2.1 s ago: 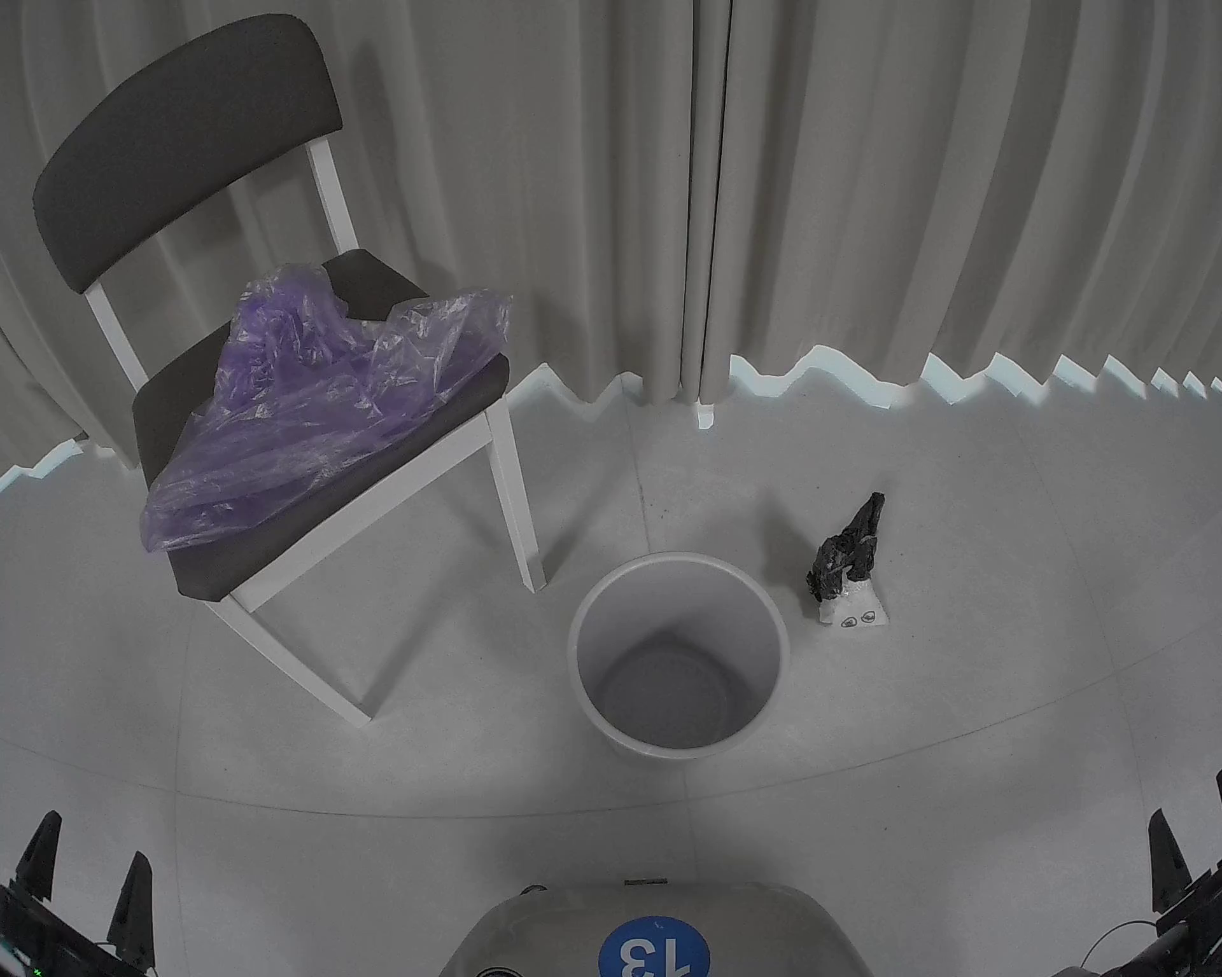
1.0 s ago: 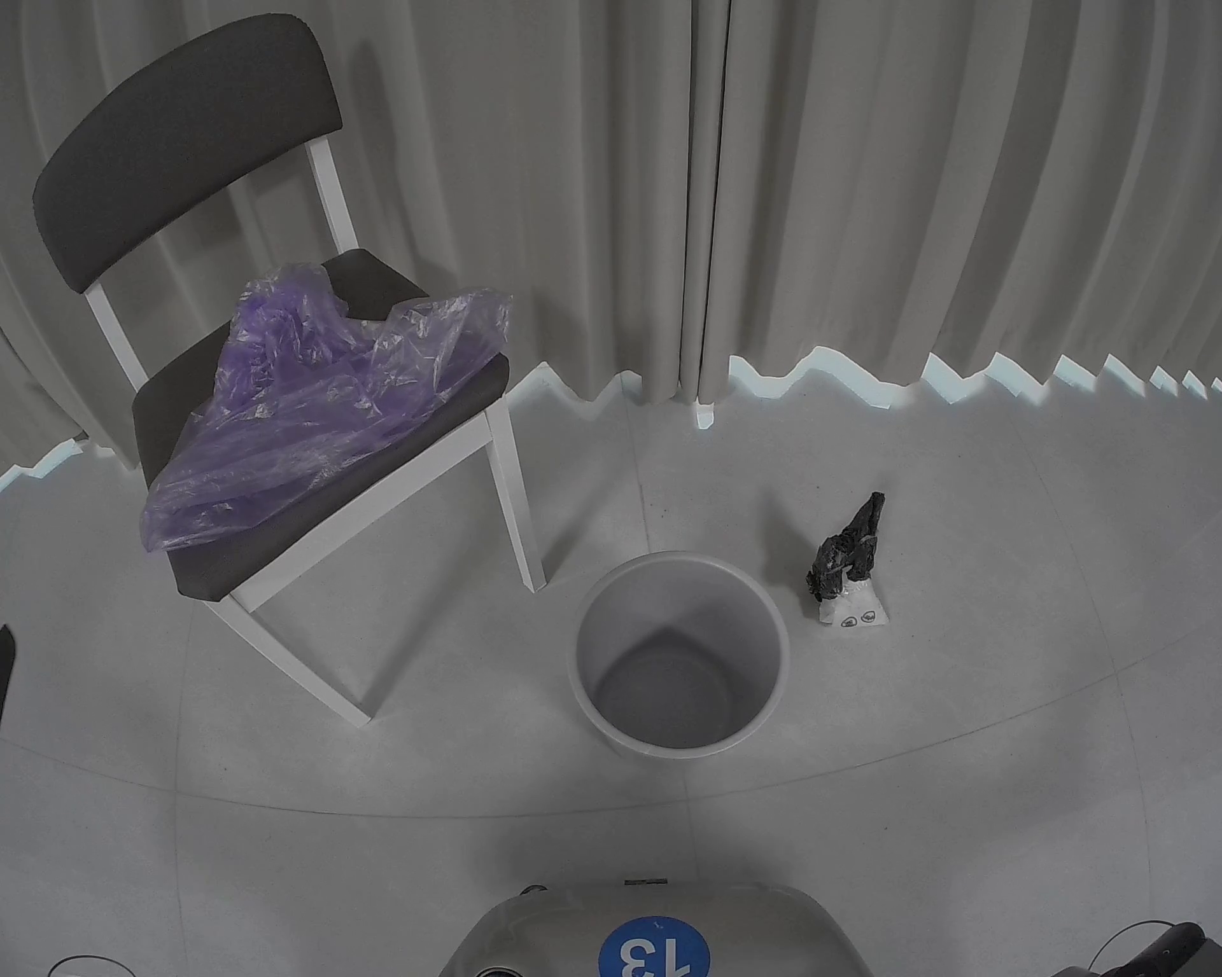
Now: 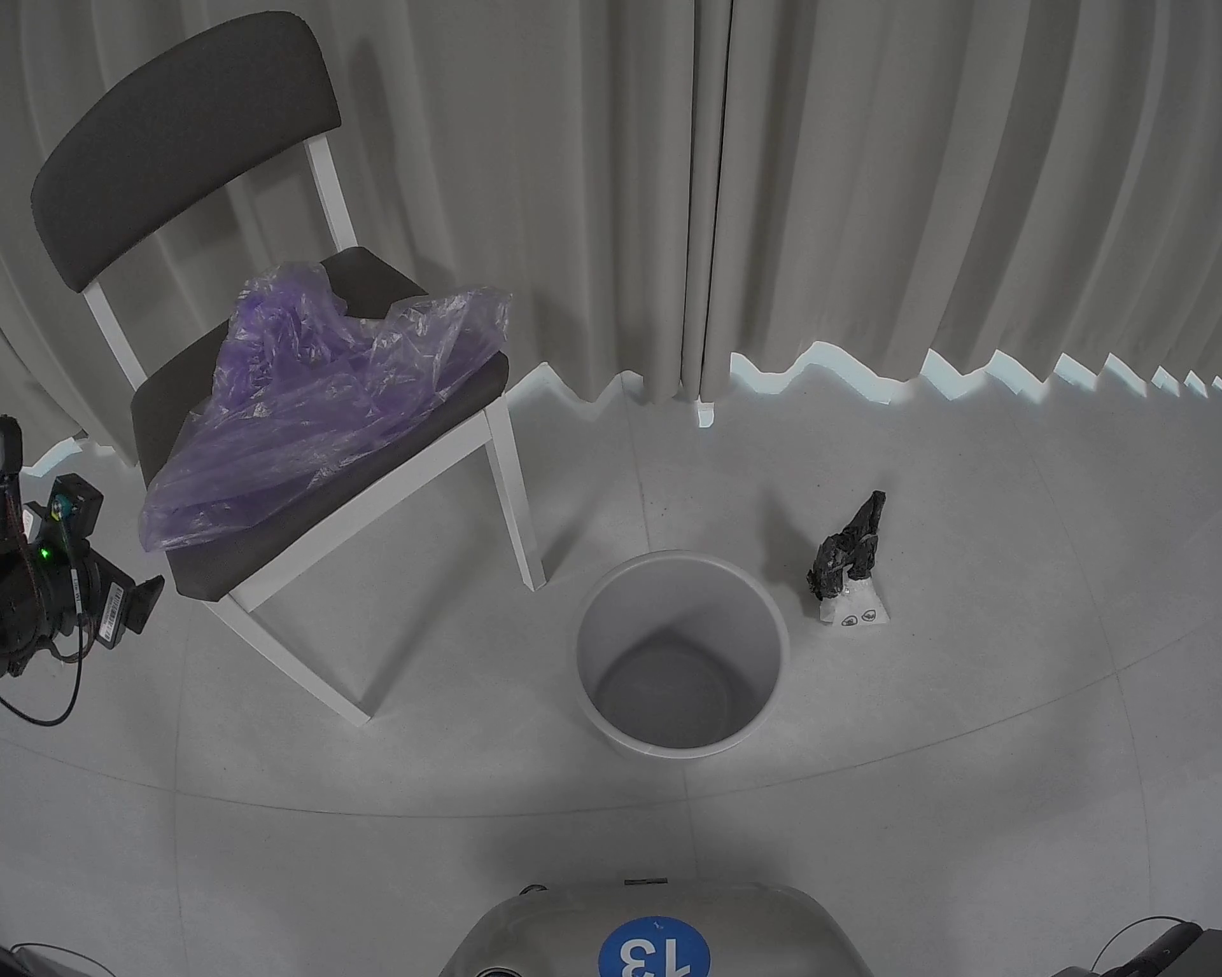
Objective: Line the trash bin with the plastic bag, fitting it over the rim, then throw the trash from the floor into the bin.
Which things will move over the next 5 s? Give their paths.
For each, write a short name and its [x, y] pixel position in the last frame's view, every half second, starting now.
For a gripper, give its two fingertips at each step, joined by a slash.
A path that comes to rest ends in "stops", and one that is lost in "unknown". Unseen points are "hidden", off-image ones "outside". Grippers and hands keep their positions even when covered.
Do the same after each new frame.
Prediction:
translucent purple plastic bag: [311, 403] [311, 403] [311, 403] [311, 403] [311, 403] [310, 403] [307, 403] [302, 403] [306, 392] [320, 369] [342, 339]
robot's left gripper: [81, 522]/[163, 585] [111, 505]/[188, 562] [121, 471]/[196, 522] [109, 430]/[190, 471] [111, 454]/[189, 505] [84, 468]/[159, 516] [89, 460]/[156, 503] [120, 479]/[123, 481] [135, 423]/[139, 424] [163, 311]/[168, 312] [203, 168]/[209, 168]
robot's right gripper: outside outside outside outside outside outside outside outside outside [1203, 406]/outside [1151, 459]/[1200, 465]

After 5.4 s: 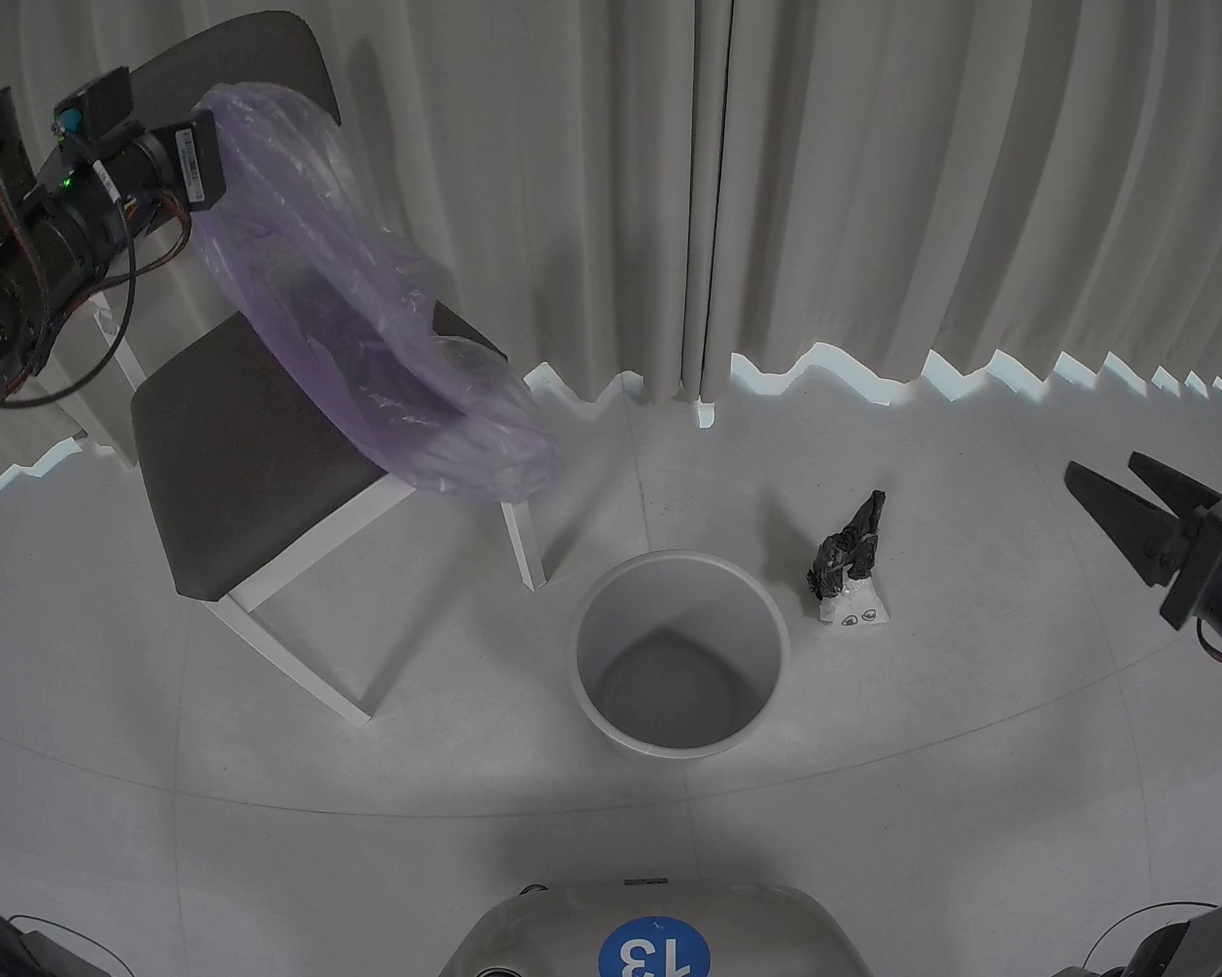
translucent purple plastic bag: [359, 315] [365, 336] [356, 348] [372, 353] [388, 359] [525, 379] [563, 374] [524, 358] [464, 369] [423, 381] [418, 378]
robot's left gripper: [222, 102]/[228, 101] [245, 62]/[251, 60] [268, 48]/[275, 45] [319, 39]/[326, 36] [506, 33]/[514, 31] [505, 63]/[514, 61] [444, 44]/[453, 42] [396, 41]/[404, 39] [383, 38]/[392, 35] [375, 38]/[383, 35] [370, 38]/[379, 35]
robot's right gripper: [1054, 469]/[1118, 460] [881, 587]/[977, 537] [725, 609]/[851, 549] [621, 701]/[753, 627] [640, 756]/[769, 671] [574, 760]/[715, 672] [507, 768]/[640, 692] [565, 695]/[690, 639] [603, 642]/[734, 588] [514, 671]/[653, 616] [442, 693]/[587, 649]

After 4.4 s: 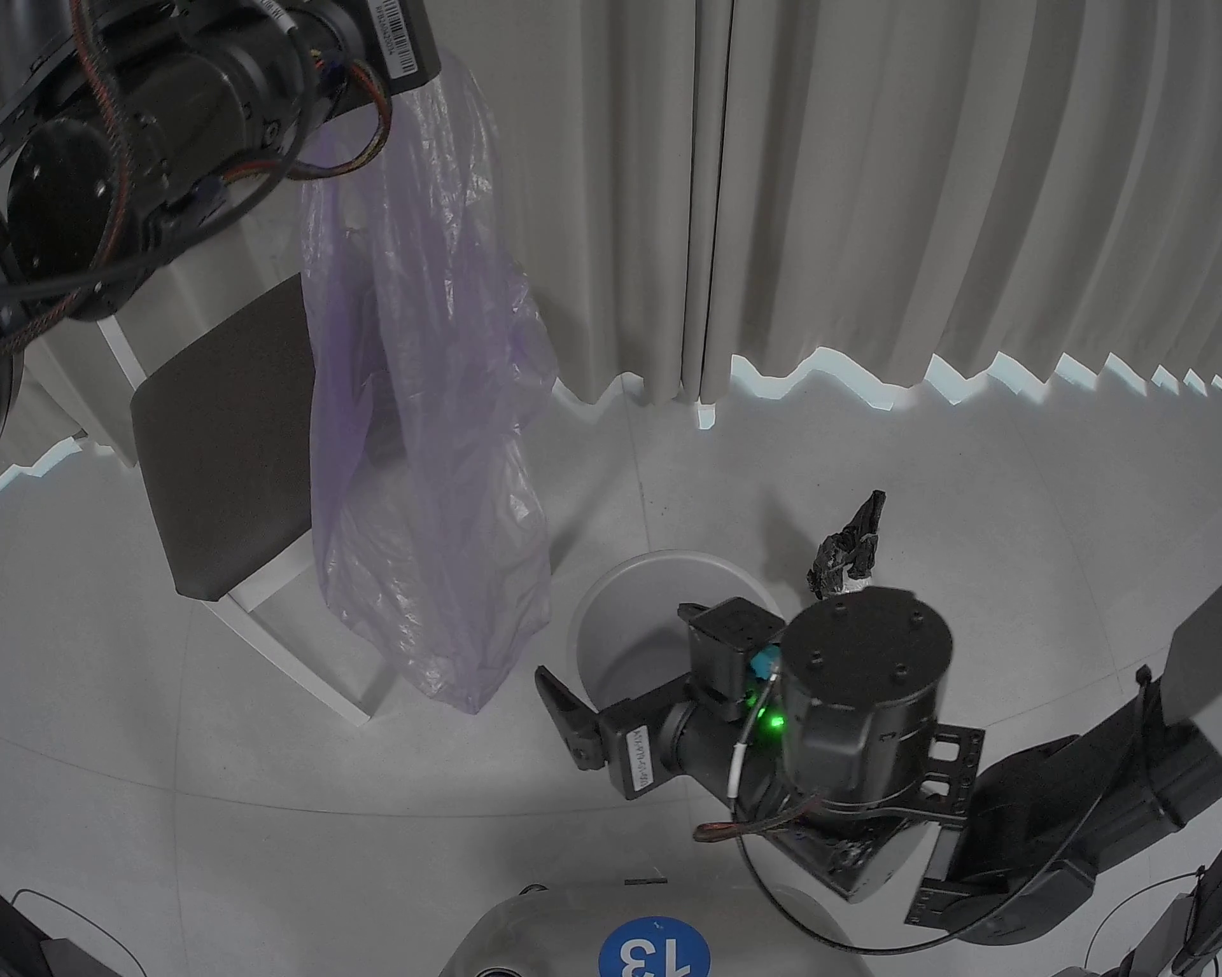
translucent purple plastic bag: [424, 382] [419, 378] [427, 373] [431, 374] [431, 371] [444, 367] [459, 363] [469, 356] [481, 363] [508, 378] [598, 422]
robot's left gripper: [376, 37]/[385, 34] [372, 38]/[380, 35] [366, 39]/[375, 36] [354, 38]/[363, 35] [339, 39]/[347, 36] [326, 41]/[334, 38] [319, 38]/[327, 35] [315, 39]/[323, 35] [311, 42]/[319, 39] [315, 60]/[323, 57] [354, 196]/[361, 196]
robot's right gripper: [534, 677]/[671, 620] [458, 698]/[601, 652] [421, 680]/[566, 644] [480, 654]/[615, 626] [540, 635]/[673, 610] [604, 604]/[738, 584] [626, 587]/[760, 571] [682, 575]/[707, 572] [715, 547]/[722, 546] [798, 500]/[805, 499] [949, 521]/[955, 519]

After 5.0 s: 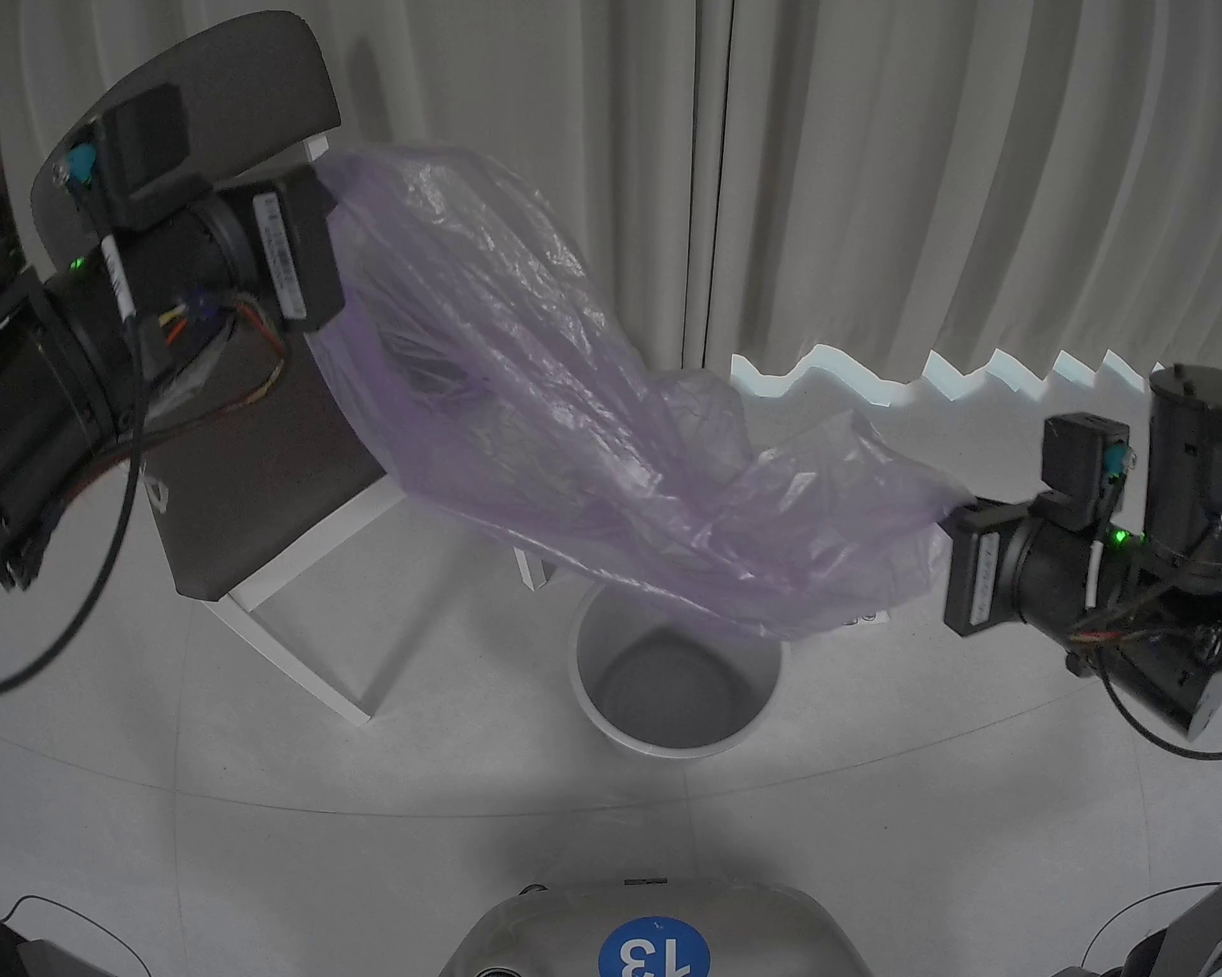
translucent purple plastic bag: [598, 422] [682, 481] [700, 534] [703, 574] [703, 598] [704, 623] [718, 637] [756, 635] [739, 645] [722, 655] [702, 667]
robot's left gripper: [354, 196]/[361, 196] [355, 336]/[362, 337] [390, 426]/[397, 427] [413, 457]/[420, 457] [436, 477]/[442, 478] [476, 490]/[483, 491] [532, 513]/[539, 514] [606, 518]/[612, 519] [600, 514]/[605, 514] [561, 516]/[566, 515] [539, 549]/[543, 548]
robot's right gripper: [949, 521]/[955, 519] [1045, 536]/[1049, 535] [1032, 535]/[1037, 534] [992, 551]/[996, 551] [970, 567]/[974, 567] [929, 609]/[932, 609] [920, 634]/[924, 634] [946, 636]/[949, 637] [960, 638]/[963, 638] [901, 656]/[904, 656] [855, 657]/[858, 658]

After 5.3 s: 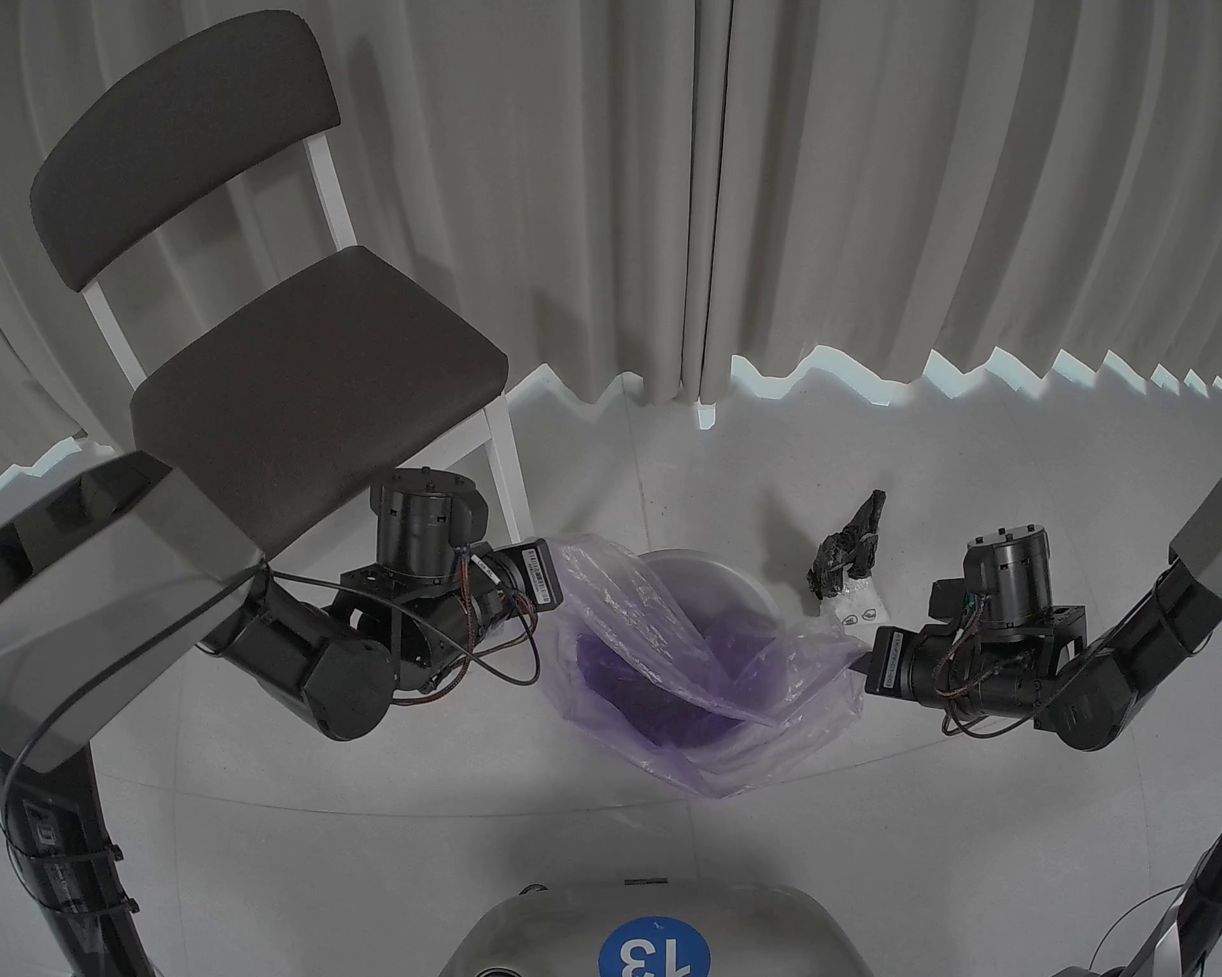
translucent purple plastic bag: [691, 674] [689, 684] [691, 695] [693, 707] [700, 700] [721, 697] [715, 708] [704, 700] [717, 689] [707, 701] [692, 685]
robot's left gripper: [532, 563]/[537, 563] [506, 589]/[511, 588] [493, 595]/[498, 594] [494, 629]/[499, 628] [526, 621]/[531, 621] [565, 636]/[570, 636] [528, 660]/[533, 660] [521, 632]/[525, 631] [559, 625]/[564, 625] [538, 641]/[542, 640] [514, 594]/[518, 594]
robot's right gripper: [850, 669]/[854, 670] [867, 679]/[871, 680] [881, 674]/[885, 675] [882, 697]/[886, 698] [886, 698]/[889, 698] [921, 668]/[924, 669] [917, 679]/[920, 680] [893, 684]/[897, 685] [921, 667]/[924, 669] [897, 688]/[900, 689] [869, 678]/[872, 679]

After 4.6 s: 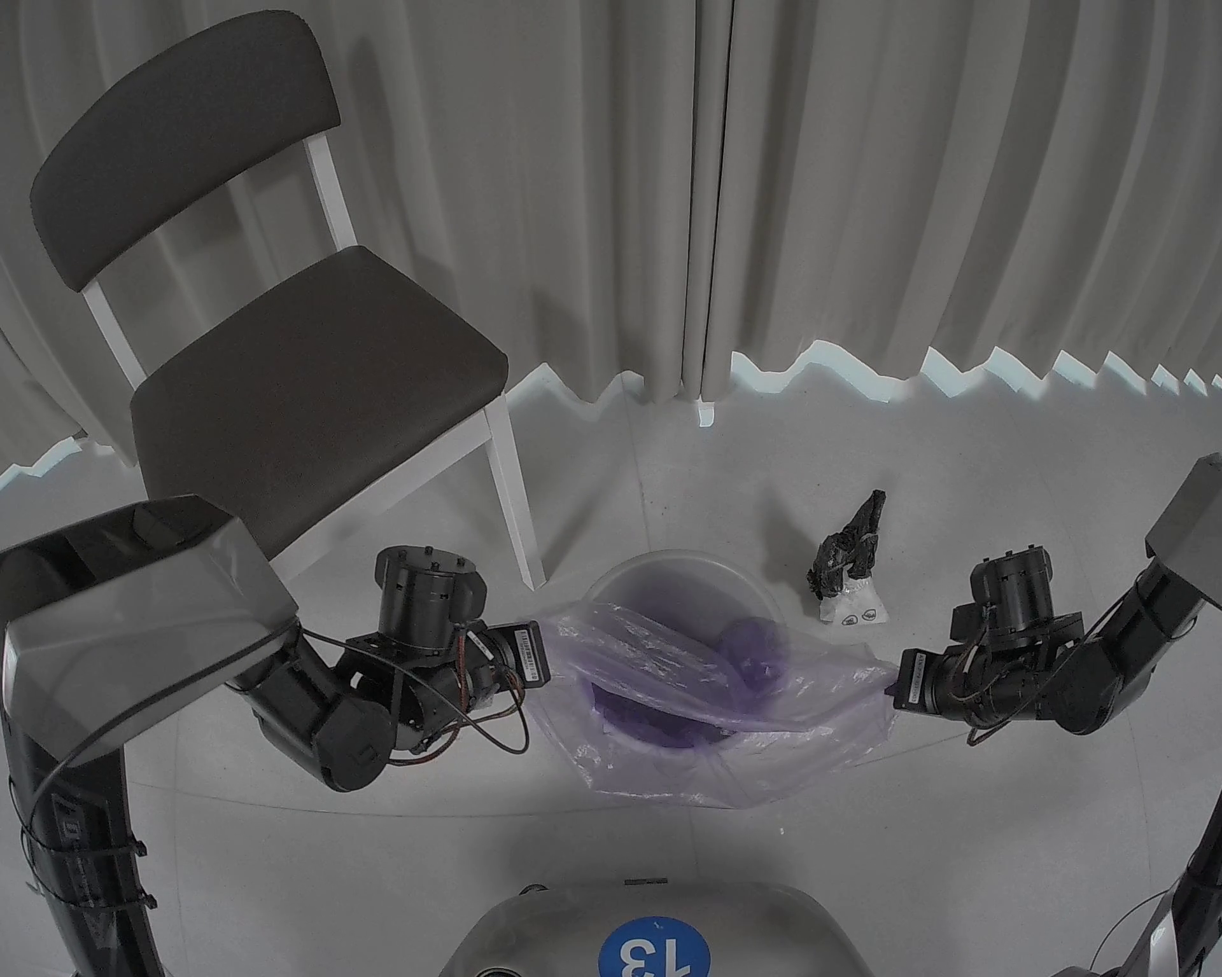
translucent purple plastic bag: [701, 706] [689, 677] [697, 675] [700, 677] [692, 688] [695, 686] [695, 691] [691, 692] stops
robot's left gripper: [520, 636]/[524, 636] [528, 597]/[532, 597] [561, 616]/[566, 616] [533, 599]/[537, 598] [546, 592]/[551, 591] [553, 601]/[557, 601] [552, 611]/[556, 611] [566, 627]/[570, 627] [534, 608]/[538, 607] [537, 596]/[541, 595] [552, 609]/[556, 609]
robot's right gripper: [882, 697]/[886, 698] [876, 673]/[879, 674] [890, 661]/[893, 663] [873, 671]/[876, 673] [853, 657]/[857, 658] [855, 676]/[859, 676] [862, 688]/[865, 688] [887, 666]/[890, 667] [840, 699]/[843, 699] [838, 677]/[842, 678] [849, 665]/[852, 665]

